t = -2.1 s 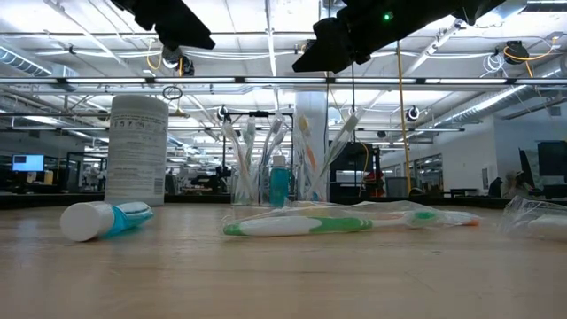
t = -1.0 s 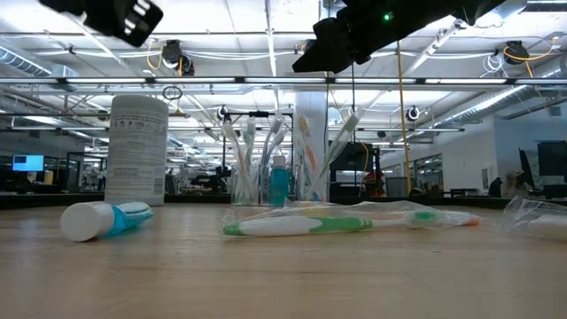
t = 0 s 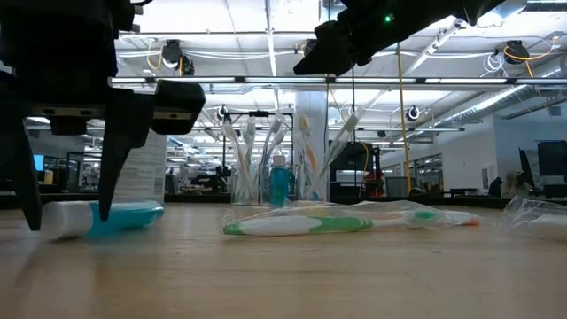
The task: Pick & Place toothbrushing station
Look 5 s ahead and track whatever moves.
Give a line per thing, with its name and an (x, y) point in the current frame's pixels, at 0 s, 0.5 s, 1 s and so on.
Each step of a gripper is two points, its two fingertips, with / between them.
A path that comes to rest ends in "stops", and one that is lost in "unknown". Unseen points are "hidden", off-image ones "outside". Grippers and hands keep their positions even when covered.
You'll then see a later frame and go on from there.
blue mouthwash bottle with white cap: (102, 219) (111, 216) (118, 216) (121, 216) (121, 216) (155, 175) (239, 71) (285, 47) (282, 107) (294, 128) (297, 142)
robot's left gripper: (98, 216)/(35, 224) (92, 209)/(40, 223) (93, 196)/(68, 204) (95, 202)/(71, 209) (84, 228)/(59, 233) (89, 227)/(74, 231) outside (294, 18)/(291, 17) (290, 82)/(290, 81) (302, 105)/(303, 104) (303, 119)/(305, 118)
robot's right gripper: (298, 70)/(306, 67) (298, 72)/(306, 68) (298, 72)/(306, 68) (298, 72)/(306, 68) (298, 72)/(306, 68) (298, 72)/(306, 68) (309, 69)/(317, 64) (349, 28)/(358, 23) (354, 36)/(363, 32) stops

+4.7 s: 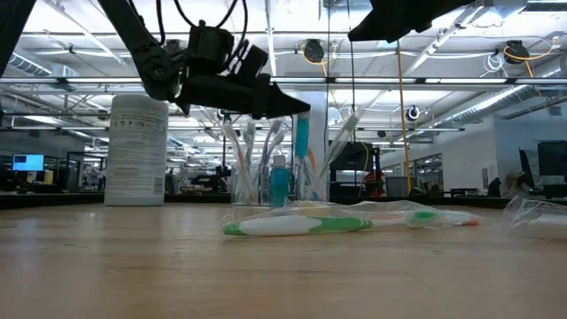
blue mouthwash bottle with white cap: (302, 132) (293, 149) (288, 161) (289, 166) (288, 171) (287, 176) (286, 182) stops
wrapped orange and white toothbrush: (384, 214) (384, 214) (384, 214) (384, 214) (384, 214) (384, 214) (384, 214) (377, 213) (365, 213) (354, 212) (353, 212)
robot's left gripper: (309, 107)/(310, 106) (302, 124)/(304, 124) (298, 135)/(300, 135) (295, 138)/(299, 138) (295, 115)/(300, 113) (244, 70)/(243, 65) (208, 20)/(206, 15) (219, 50)/(218, 46) (221, 53)/(221, 50) (222, 54)/(221, 50) (228, 43)/(227, 39)
robot's right gripper: (352, 36)/(360, 32) (352, 36)/(360, 32) (352, 36)/(360, 32) (352, 36)/(360, 32) (348, 39)/(357, 35) (319, 40)/(323, 42) (349, 84)/(338, 89) (443, 185)/(417, 177) (440, 214)/(421, 199) (428, 216)/(412, 200) (367, 165)/(354, 156)

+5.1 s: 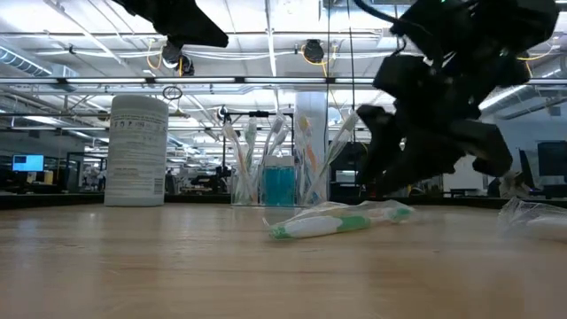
wrapped green and white toothbrush: (341, 222) (316, 213) (310, 214) (331, 219) (339, 221) stops
wrapped orange and white toothbrush: (353, 212) (351, 210) (345, 187) (311, 81) (298, 92) (299, 134) (299, 140) (302, 149) (306, 158) (304, 155) (299, 144)
robot's right gripper: (376, 188)/(361, 180) (389, 246)/(372, 236) (374, 227)/(373, 227) (300, 59)/(300, 59) (278, 80)/(278, 80) (288, 101)/(288, 101) (288, 124)/(288, 124) (291, 128)/(291, 128) (311, 146)/(311, 146) (316, 126)/(321, 121) (312, 124)/(325, 112)

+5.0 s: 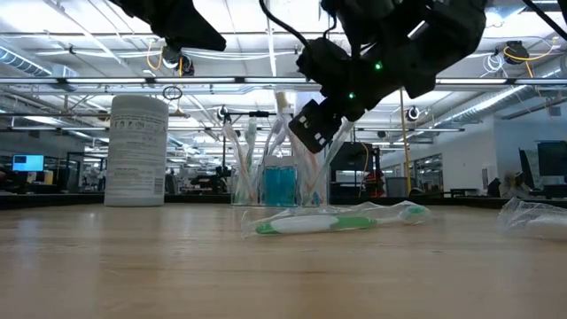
wrapped green and white toothbrush: (339, 221) (339, 221) (339, 221) (339, 221) (339, 221) (339, 221) (339, 221) (339, 221) (339, 221) (340, 221) (315, 217)
wrapped orange and white toothbrush: (299, 144) (296, 153) (299, 158) (300, 159) (301, 144) (308, 153) (309, 156) (308, 155) (307, 154) hidden hidden
robot's left gripper: (225, 47)/(225, 44) (226, 46)/(225, 42) (226, 46)/(226, 42) (227, 44)/(226, 41) (226, 45)/(226, 41) (226, 45)/(226, 41) (226, 45)/(226, 41) (234, 58)/(234, 52) (316, 105)/(317, 96) (364, 213)/(370, 210) (306, 247)/(309, 249)
robot's right gripper: (312, 124)/(325, 112) (278, 138)/(291, 135) (280, 134)/(293, 132) (283, 145)/(295, 144) (294, 130)/(297, 129) (310, 149)/(314, 148) (312, 141)/(322, 138) (344, 101)/(354, 101) (357, 83)/(364, 87) stops

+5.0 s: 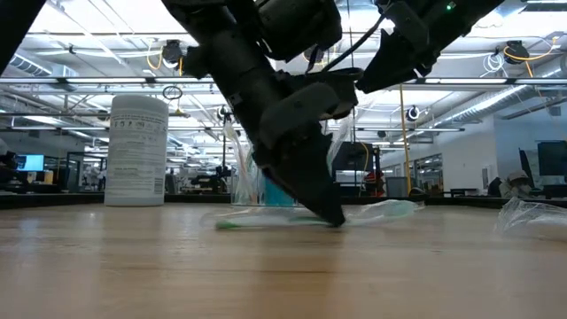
wrapped green and white toothbrush: (315, 217) (235, 193) (233, 146) (239, 105) (260, 146) (248, 161) stops
wrapped white toothbrush with yellow bristles: (547, 223) (547, 223) (547, 223) (547, 223) (547, 223) (547, 223) (547, 223) (547, 223) (547, 223) (545, 224) (523, 213)
robot's left gripper: (306, 247)/(309, 249) (243, 188)/(243, 188) (252, 54)/(252, 54) (242, 83)/(242, 83) (265, 124)/(265, 124) (254, 165)/(254, 165) (254, 154)/(258, 155) (245, 131)/(256, 131) stops
robot's right gripper: (359, 85)/(365, 89) (359, 85)/(366, 89) (361, 87)/(367, 90) (360, 86)/(366, 89) (359, 86)/(365, 89) (360, 86)/(365, 89) (361, 88)/(366, 91) (469, 99)/(462, 121) outside outside outside/(565, 208)

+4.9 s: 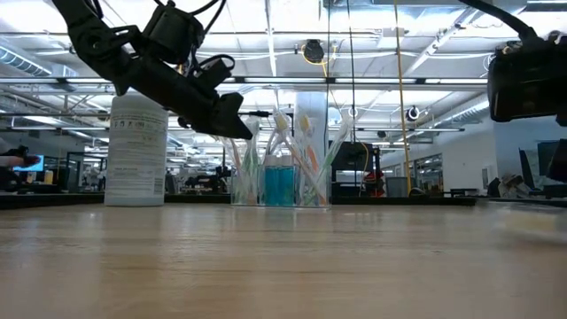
wrapped white toothbrush with yellow bristles: (542, 223) (444, 172) (345, 120) (306, 124) (308, 146) (310, 154) stops
robot's left gripper: (242, 136)/(253, 136) (240, 111)/(249, 108) (239, 106)/(248, 104) (237, 100)/(245, 94) (228, 101)/(235, 95) (227, 104)/(234, 97) (196, 73)/(199, 62) (143, 25)/(139, 11) (129, 47)/(125, 34) (137, 66)/(133, 55) (144, 84)/(139, 75)
robot's right gripper: outside (354, 62)/(354, 63) (307, 59)/(307, 59) (301, 102)/(301, 102) (315, 135)/(315, 135) (319, 137)/(321, 137) (343, 107)/(349, 107) (391, 60)/(393, 64) (425, 65)/(425, 68) (435, 73)/(435, 74) (439, 90)/(439, 90)

